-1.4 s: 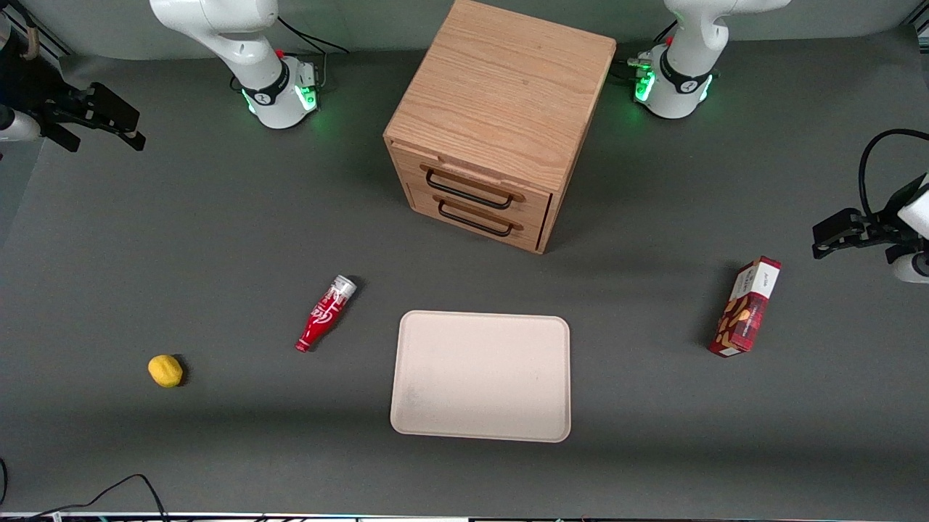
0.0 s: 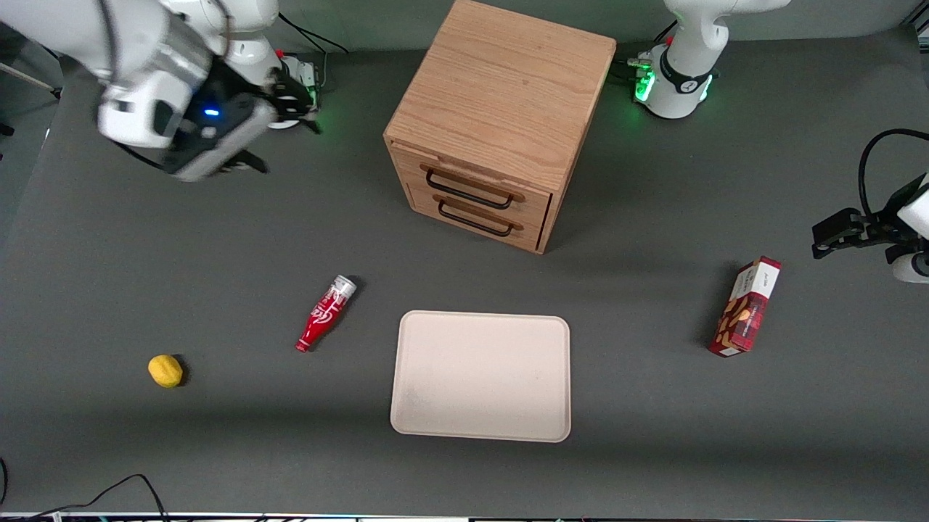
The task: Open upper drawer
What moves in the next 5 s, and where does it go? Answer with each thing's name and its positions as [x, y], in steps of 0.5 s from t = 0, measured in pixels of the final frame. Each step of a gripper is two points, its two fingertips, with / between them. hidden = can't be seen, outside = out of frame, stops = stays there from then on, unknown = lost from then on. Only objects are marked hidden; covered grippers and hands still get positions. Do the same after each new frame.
upper wooden drawer with black handle: [488, 132] [488, 132] [488, 132] [488, 132] [488, 132] [486, 136] [485, 140] [483, 144] [483, 144] [480, 152] [471, 172]
gripper: [266, 166]/[315, 131] [393, 202]/[426, 160] [441, 221]/[466, 182] [450, 218]/[473, 178] [449, 222]/[472, 182] [447, 230]/[470, 191] [438, 239]/[463, 199] [437, 240]/[462, 201] [440, 240]/[464, 201] [434, 251]/[459, 213] [420, 279]/[447, 242]

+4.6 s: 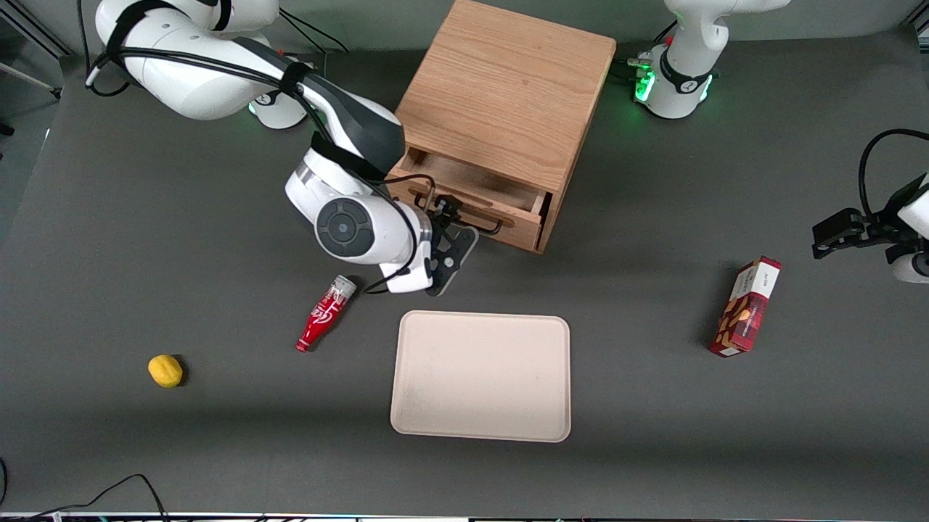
upper wooden drawer with black handle: [479, 154] [469, 176] [461, 196] [453, 214] [445, 232] stops
gripper: [432, 256]/[456, 218] [419, 283]/[445, 246] [408, 304]/[435, 267] [397, 327]/[425, 291] [381, 346]/[410, 309] [378, 351]/[406, 313] [365, 356]/[397, 314] [239, 286]/[293, 240] [47, 154]/[120, 128] [59, 118]/[119, 108] [117, 117]/[173, 114]

